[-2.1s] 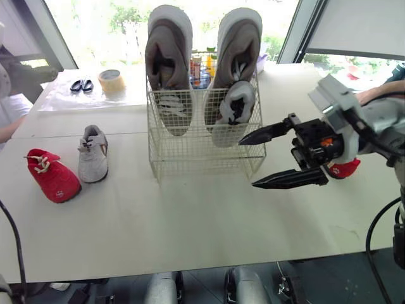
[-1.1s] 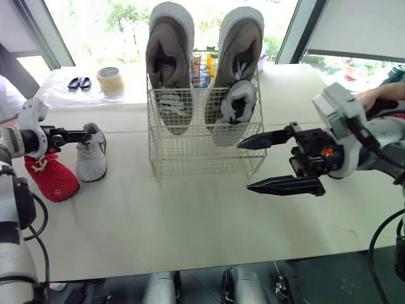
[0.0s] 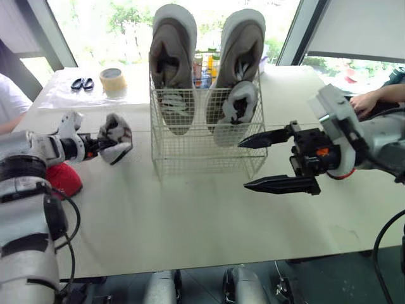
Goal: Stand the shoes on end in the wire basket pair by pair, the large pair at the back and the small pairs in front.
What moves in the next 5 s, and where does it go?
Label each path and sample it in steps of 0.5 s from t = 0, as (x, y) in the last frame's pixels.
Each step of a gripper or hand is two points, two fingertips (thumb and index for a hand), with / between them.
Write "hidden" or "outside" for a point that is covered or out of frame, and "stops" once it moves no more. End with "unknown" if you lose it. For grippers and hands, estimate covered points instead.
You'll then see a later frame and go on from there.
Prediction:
small white sneaker: (115, 139) (129, 162) (130, 161) (131, 161) (126, 156) (92, 92) (140, 72) (170, 80) (181, 103) (185, 125) (187, 125)
left gripper: (114, 144)/(118, 142) (128, 156)/(135, 153) (127, 156)/(134, 153) (126, 155)/(132, 153) (121, 154)/(126, 152) (84, 87)/(90, 89) (127, 64)/(135, 69) (157, 72)/(166, 80) (168, 96)/(177, 103) (158, 108)/(175, 118) (150, 131)/(171, 146)
right gripper: (237, 145)/(243, 186) (238, 147)/(244, 187) (242, 150)/(249, 191) (246, 153)/(254, 195) (247, 154)/(255, 196) (253, 144)/(257, 181) (261, 119)/(261, 148) (266, 117)/(265, 145) (268, 122)/(268, 150) (265, 132)/(263, 160) (277, 136)/(270, 158)
human hand: (363, 113)/(354, 116) (356, 112)/(348, 114) (356, 111)/(348, 113) (356, 109)/(347, 112) (359, 112)/(351, 114) (365, 111)/(355, 114) outside outside (364, 110)/(354, 113) (365, 110)/(356, 113) (364, 115)/(356, 118)

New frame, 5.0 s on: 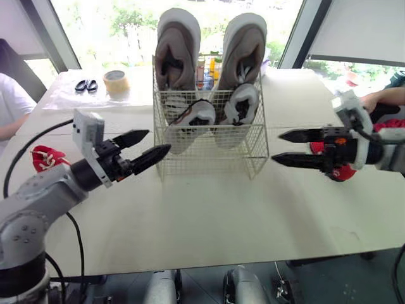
small red shoe: (333, 156) (333, 156) (333, 156) (333, 156) (334, 151) hidden (259, 9) (230, 21) (201, 20) (146, 1) (174, 4)
small red shoe: (58, 174) (58, 174) (58, 174) (58, 174) (58, 174) (52, 178) (50, 178) (49, 178) (49, 178) hidden (49, 178)
left gripper: (150, 131)/(171, 146) (206, 179)/(224, 212) (211, 186)/(229, 220) (202, 189)/(219, 222) (188, 166)/(205, 195) (141, 63)/(158, 74) (134, 0)/(146, 4) (164, 4)/(174, 17) (161, 14)/(167, 10) (128, 0)/(134, 0) (150, 4)/(155, 1)
right gripper: (277, 136)/(270, 158) (349, 146)/(323, 153) (368, 172)/(341, 172) (354, 167)/(329, 167) (345, 153)/(321, 155) outside (251, 16)/(243, 33) (230, 32)/(222, 50) (244, 28)/(237, 41) (285, 0)/(274, 0) (251, 0)/(239, 0)
human hand: (364, 115)/(356, 118) (361, 117)/(353, 118) (360, 118)/(353, 118) (361, 118)/(354, 118) (359, 117)/(352, 117) (354, 114)/(347, 114) (356, 114)/(349, 113) (354, 112)/(347, 112) (354, 110)/(347, 108) outside (354, 113)/(347, 113)

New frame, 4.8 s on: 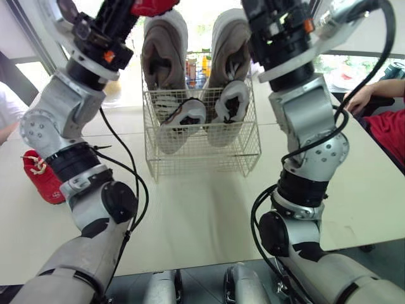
small red shoe: (161, 1) (193, 8) (190, 11) (261, 66) (241, 117) (225, 132) (211, 144) (211, 144) (211, 144) (213, 144) (223, 141)
left gripper: (139, 0)/(146, 0) (166, 9)/(170, 3) (170, 19)/(173, 14) (172, 118)/(190, 133) (163, 155)/(180, 171) (163, 156)/(179, 172) (162, 157)/(178, 173) (156, 152)/(173, 171) (165, 155)/(180, 183) (171, 152)/(186, 177) (179, 149)/(193, 173)
right gripper: (256, 0)/(244, 0) (244, 0)/(231, 0) (239, 0)/(231, 0) (273, 56)/(269, 63) (256, 103)/(252, 116) (253, 108)/(249, 129) (247, 113)/(243, 142) (228, 118)/(222, 153) (211, 121)/(194, 152) (212, 127)/(203, 143) (224, 129)/(218, 134)

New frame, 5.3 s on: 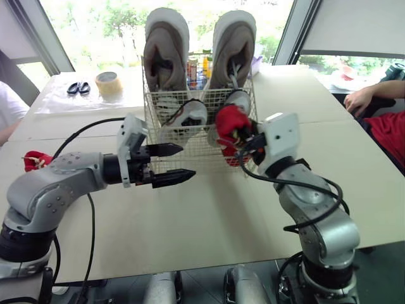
small red shoe: (235, 135) (241, 137) (242, 137) (244, 137) (246, 137) stops
small red shoe: (51, 178) (51, 178) (51, 178) (51, 177) (53, 174) (53, 174) (59, 146) (76, 76) (112, 68) (156, 100) (175, 123)
left gripper: (184, 148)/(197, 172) (187, 147)/(199, 170) (169, 130)/(184, 147) (127, 117)/(142, 126) (37, 138)/(46, 131) (33, 165)/(43, 161) (49, 142)/(54, 146) (62, 74)/(69, 80) (96, 68)/(104, 73) (141, 100)/(148, 105) (162, 125)/(170, 128)
right gripper: (240, 125)/(235, 130) (254, 129)/(249, 132) (292, 107)/(289, 122) (304, 101)/(308, 132) (244, 135)/(268, 184) (238, 138)/(257, 181) (238, 134)/(252, 173) (240, 124)/(251, 159) (243, 132)/(253, 164) (251, 149)/(257, 179) (274, 153)/(269, 177)

